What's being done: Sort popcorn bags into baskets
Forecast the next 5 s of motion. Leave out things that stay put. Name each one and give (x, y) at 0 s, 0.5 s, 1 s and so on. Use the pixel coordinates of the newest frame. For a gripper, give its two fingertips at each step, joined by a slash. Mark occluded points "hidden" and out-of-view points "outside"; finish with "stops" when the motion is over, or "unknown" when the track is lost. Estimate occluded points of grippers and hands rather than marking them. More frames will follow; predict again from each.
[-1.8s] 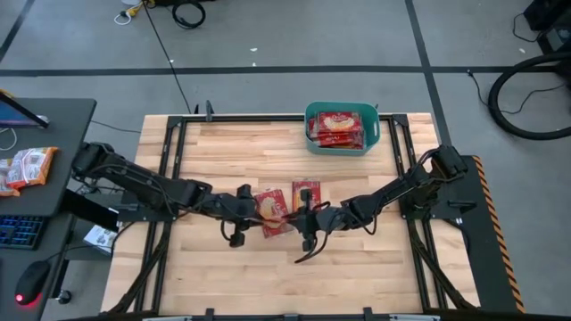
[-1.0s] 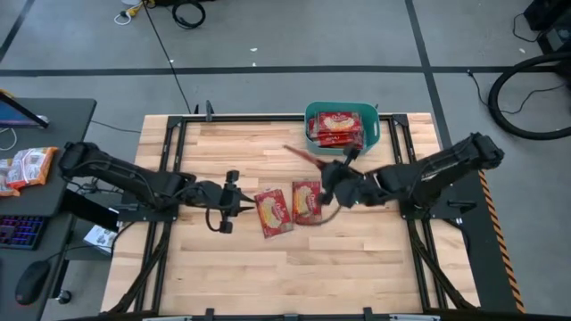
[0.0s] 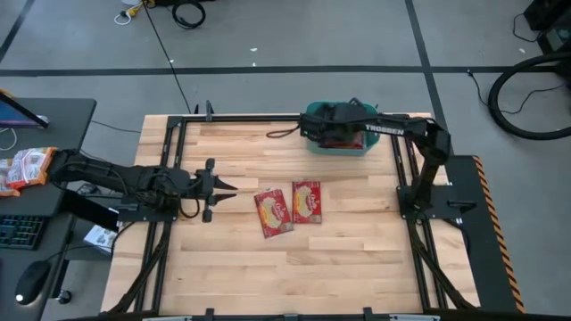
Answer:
robot's left gripper: (238, 189)/(238, 194) (238, 189)/(238, 195) (242, 194)/(242, 199) (249, 202)/(249, 206) (254, 203)/(254, 207) (257, 204)/(256, 208) (259, 210)/(258, 216) (266, 213)/(261, 224) (268, 210)/(263, 219) (265, 215)/(265, 215) (266, 216)/(266, 217)
robot's right gripper: (340, 120)/(341, 119) (320, 125)/(324, 121) (312, 122)/(319, 114) (320, 141)/(326, 131) (325, 136)/(331, 127) (330, 135)/(336, 126) (323, 148)/(329, 138) (315, 169)/(320, 158) (312, 181)/(317, 170) (307, 202)/(310, 190) (294, 218)/(294, 205)

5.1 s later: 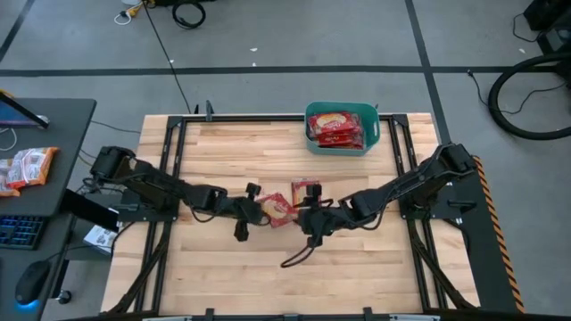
red popcorn bag: (277, 210) (281, 210) (285, 211) (290, 210) (301, 196) (313, 175) (321, 157) (329, 146) (338, 136) (344, 125) (344, 120)
robot's left gripper: (267, 215)/(267, 215) (271, 212)/(271, 212) (276, 215)/(276, 215) (276, 211)/(275, 217) (265, 196)/(264, 202) (257, 193)/(256, 200) (248, 190)/(247, 197) stops
robot's right gripper: (293, 219)/(293, 207) (290, 222)/(289, 210) (291, 219)/(291, 212) (294, 217)/(293, 214) (301, 203)/(301, 201) (313, 183)/(313, 181) (318, 162)/(319, 160) (324, 155)/(325, 152) (340, 145)/(341, 142) (346, 131)/(347, 129) (359, 118)/(360, 116)

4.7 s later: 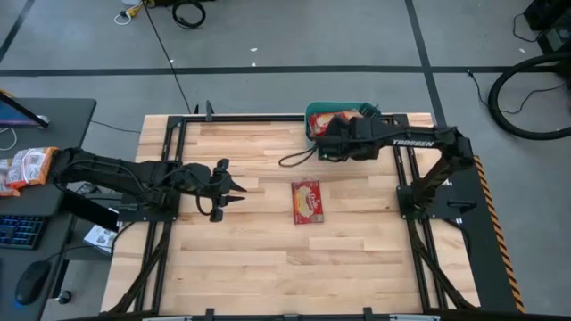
red popcorn bag: (345, 120) (343, 120) (341, 119) (338, 119) (336, 120) (335, 120) stops
robot's right gripper: (350, 125)/(351, 123) (362, 119)/(364, 117) (352, 110)/(354, 109) (338, 112)/(340, 110) (328, 118)/(333, 114) (319, 119)/(326, 113) (311, 122)/(318, 116) (308, 152)/(313, 145) (311, 193)/(312, 184) (310, 210)/(312, 201) (313, 208)/(316, 199)

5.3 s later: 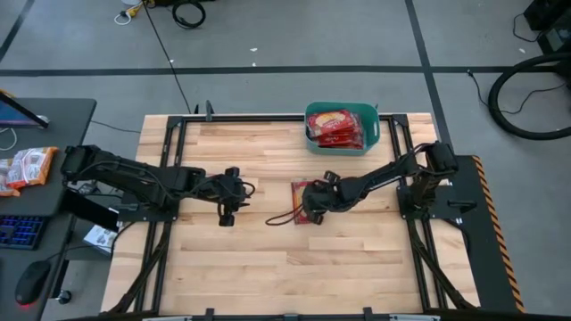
red popcorn bag: (307, 202) (299, 221) (298, 229) (298, 232) (298, 232) (298, 232) (298, 232) (298, 232) (299, 232) (299, 231) (296, 221)
robot's left gripper: (251, 198)/(250, 204) (251, 200)/(250, 206) (254, 202)/(253, 208) (257, 200)/(256, 207) (262, 209)/(261, 215) (271, 212)/(270, 218) (281, 217)/(279, 223) (282, 222)/(279, 228) (289, 229)/(282, 238) (288, 228)/(285, 233) (285, 225)/(285, 225)
robot's right gripper: (311, 201)/(315, 192) (303, 220)/(304, 211) (302, 224)/(301, 214) (326, 224)/(326, 215) (333, 211)/(335, 204) (335, 211)/(337, 204) (335, 211)/(337, 204) (333, 211)/(335, 204) (329, 212)/(331, 205) (320, 217)/(321, 209) (312, 229)/(312, 222)

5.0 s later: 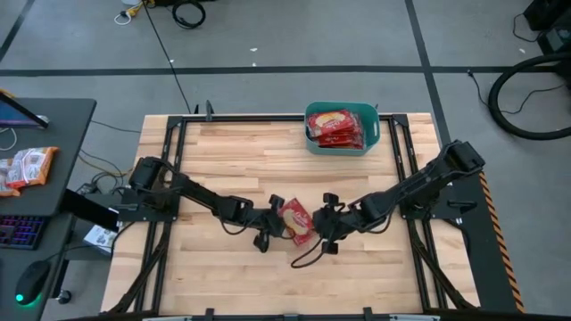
red popcorn bag: (296, 221) (296, 211) (300, 213) (303, 212) (306, 207) (308, 202) (315, 192) (323, 176) (335, 154) (343, 138) (340, 125)
robot's left gripper: (285, 225)/(285, 225) (284, 216)/(284, 217) (293, 215)/(293, 216) (297, 217)/(297, 217) (286, 208)/(285, 214) (281, 210)/(279, 216) (271, 214)/(269, 220) (257, 202)/(256, 207) (246, 193)/(246, 198) stops
robot's right gripper: (312, 229)/(312, 222) (303, 228)/(304, 218) (305, 232)/(305, 219) (309, 224)/(309, 215) (312, 219)/(312, 217) (319, 211)/(319, 208) (326, 202)/(327, 199) (330, 184)/(331, 182) (343, 164)/(344, 162) (356, 146)/(358, 144) (353, 133)/(354, 131)

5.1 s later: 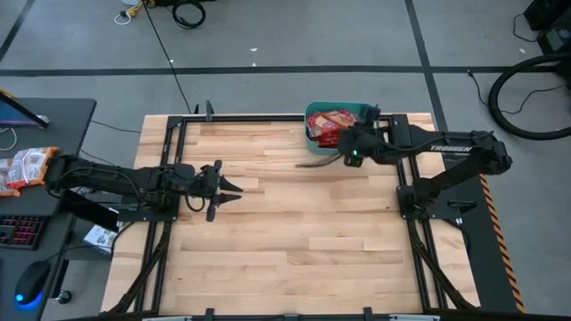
robot's left gripper: (243, 191)/(243, 197) (243, 190)/(243, 196) (243, 191)/(242, 196) (235, 186)/(235, 192) (223, 187)/(223, 192) (218, 185)/(218, 185) stops
robot's right gripper: (349, 130)/(350, 128) (335, 124)/(335, 122) (343, 125)/(344, 119) (346, 136)/(350, 126) (333, 143)/(338, 135) (341, 144)/(345, 138) (344, 147)/(348, 142) stops

